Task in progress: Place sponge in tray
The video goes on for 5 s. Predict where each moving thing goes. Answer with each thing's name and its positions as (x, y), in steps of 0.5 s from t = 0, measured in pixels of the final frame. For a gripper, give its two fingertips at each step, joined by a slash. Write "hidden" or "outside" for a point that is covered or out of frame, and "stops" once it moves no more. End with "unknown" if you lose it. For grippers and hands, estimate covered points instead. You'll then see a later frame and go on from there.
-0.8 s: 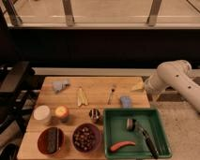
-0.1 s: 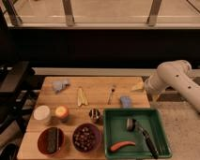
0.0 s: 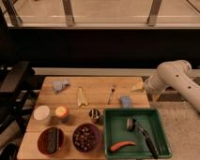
robot's right gripper: (153, 101)/(132, 92) (153, 101)/(132, 92) (153, 101)/(132, 92) (154, 99)/(133, 92) (149, 98)/(129, 95) (143, 98)/(123, 96) (138, 101)/(120, 98) (134, 101)/(117, 98) (130, 103)/(117, 100) (126, 102)/(123, 101) (126, 99)/(125, 99)

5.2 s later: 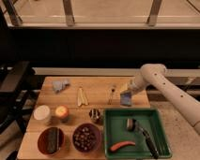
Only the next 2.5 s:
blue sponge: (126, 99) (129, 98) (131, 97) (128, 105) (125, 114) (122, 122)
robot's right gripper: (127, 95)/(126, 95) (130, 84)/(129, 83) (132, 91)/(131, 91) (128, 106)/(127, 106) (130, 114)/(118, 112) (128, 117)/(113, 114)

